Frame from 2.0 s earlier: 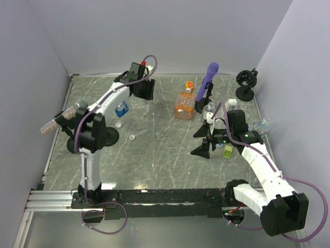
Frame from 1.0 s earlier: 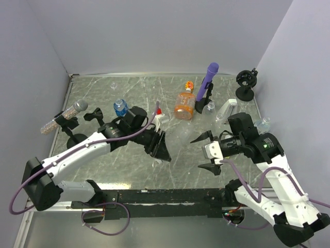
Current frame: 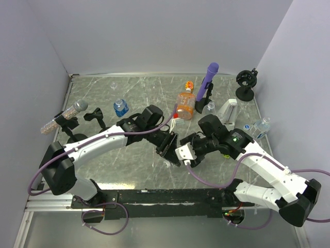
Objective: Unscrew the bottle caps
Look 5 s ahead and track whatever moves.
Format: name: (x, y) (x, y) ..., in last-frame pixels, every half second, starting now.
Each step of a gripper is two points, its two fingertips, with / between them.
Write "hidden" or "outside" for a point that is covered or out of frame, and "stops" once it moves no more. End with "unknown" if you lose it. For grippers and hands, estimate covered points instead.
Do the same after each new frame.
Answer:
clear plastic bottle: (186, 148) (190, 152) (196, 155) (198, 153) stops
white bottle cap: (167, 163) (170, 164) (174, 158) (176, 149) (177, 150) (177, 150) (178, 149) (178, 148) hidden (178, 147) (177, 147)
robot's left gripper: (177, 163)/(180, 165) (173, 155)/(180, 161) (158, 136)/(166, 147) (167, 136)/(172, 156) (174, 137)/(177, 155) (178, 145)/(179, 154) (178, 147)/(179, 152) (176, 147)/(179, 146) (173, 146)/(184, 144) (161, 140)/(172, 144) (155, 140)/(163, 156)
robot's right gripper: (186, 158)/(180, 144) (188, 162)/(183, 148) (191, 163)/(190, 150) (190, 165)/(189, 153) (191, 166)/(189, 153) (191, 166)/(189, 153) (191, 167)/(190, 155) (191, 165)/(191, 154) stops

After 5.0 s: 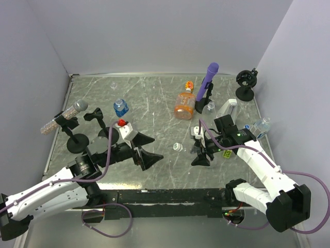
clear plastic bottle: (200, 152) (200, 152) (200, 152) (200, 152) (200, 153) (200, 154) (201, 153) (202, 151) (204, 149) stops
white bottle cap: (177, 147) (177, 147) (178, 147) (178, 147) (178, 147) (180, 148) hidden (181, 143) (183, 141) (185, 138) (185, 139)
robot's left gripper: (154, 140)/(163, 155) (163, 140)/(167, 161) (174, 138)/(175, 157) (179, 141)/(179, 151) (179, 145)/(179, 150) (178, 148)/(181, 148) (175, 150)/(186, 149) (155, 142)/(163, 152) (148, 145)/(157, 155) (147, 147)/(156, 157) (154, 150)/(162, 162)
robot's right gripper: (191, 164)/(191, 152) (192, 164)/(191, 152) (192, 164)/(191, 152) (192, 164)/(191, 152) (192, 164)/(191, 153) (192, 165)/(191, 154) (193, 165)/(192, 153) (194, 162)/(194, 151) (196, 159)/(197, 148) stops

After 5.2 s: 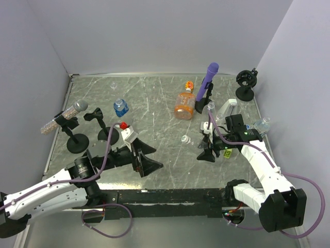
clear plastic bottle: (205, 148) (205, 151) (203, 154) (201, 154) (200, 152) (200, 148) (199, 143) (199, 141) (198, 144) (194, 153) (195, 153)
white bottle cap: (185, 139) (184, 145) (181, 149) (178, 149) (179, 146) (180, 140) (181, 134) (181, 131) (178, 134) (172, 146) (174, 145)
robot's left gripper: (156, 150)/(163, 164) (164, 146)/(167, 167) (174, 136)/(175, 155) (180, 141)/(178, 154) (179, 144)/(179, 150) (181, 126)/(183, 129) (180, 126)/(183, 127) (175, 123)/(180, 132) (170, 129)/(170, 147) (171, 135)/(169, 153) (173, 145)/(173, 147)
robot's right gripper: (197, 158)/(198, 147) (197, 162)/(197, 151) (195, 167)/(193, 155) (193, 165)/(193, 154) (193, 164)/(193, 154) (192, 150)/(194, 140) (193, 148)/(196, 138) (192, 151)/(192, 141) (191, 154)/(191, 144) (188, 163)/(185, 153) (188, 163)/(186, 153)

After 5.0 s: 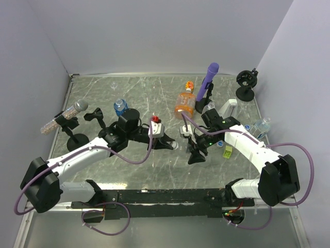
white bottle cap: (174, 145) (181, 136) (181, 134) hidden (159, 162) (151, 164) (151, 164) hidden hidden hidden (142, 112)
robot's left gripper: (174, 145)/(173, 146) (180, 135)/(181, 137) (180, 133)/(183, 132) (177, 135)/(184, 134) (163, 137)/(173, 136) (147, 149)/(159, 151) (149, 158)/(160, 162) (148, 162)/(155, 164) (148, 157)/(153, 159) (142, 117)/(146, 117) (140, 111)/(151, 112)
robot's right gripper: (188, 163)/(186, 153) (191, 159)/(191, 150) stops

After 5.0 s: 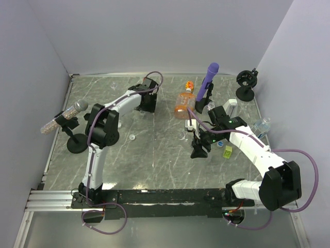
clear plastic bottle: (198, 148) (198, 148) (198, 149) (197, 149) (197, 150) (197, 150) (197, 150) (195, 149) (162, 119) (144, 96) (136, 92)
robot's left gripper: (140, 111)/(151, 112) (148, 94)/(162, 96) (152, 112)/(163, 119) (178, 130)/(181, 144) (182, 136)/(184, 145) (183, 134)/(185, 143) (184, 137)/(185, 141) (181, 136)/(182, 140) (151, 103)/(155, 105) (138, 82)/(143, 83) (131, 80)/(136, 81)
robot's right gripper: (191, 157)/(191, 147) (191, 157)/(191, 146) (191, 157)/(190, 147) (190, 159)/(189, 149) (190, 160)/(189, 149) (190, 160)/(189, 149) (190, 160)/(189, 149) (190, 161)/(189, 145) (194, 149)/(198, 133) stops

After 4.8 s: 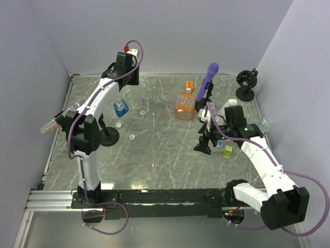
robot's left gripper: (133, 81)/(138, 81) (128, 80)/(138, 82) (126, 77)/(140, 78) (123, 70)/(139, 72) (117, 74)/(136, 76) (117, 90)/(134, 94) (118, 105)/(133, 110) (142, 119)/(156, 126) (147, 134)/(163, 141) (151, 137)/(168, 144) (156, 141)/(172, 149)
robot's right gripper: (194, 148)/(199, 132) (194, 148)/(199, 132) (194, 148)/(199, 132) (194, 149)/(199, 133) (196, 147)/(202, 132) (200, 145)/(207, 129) (200, 146)/(207, 130) (199, 148)/(205, 132) stops

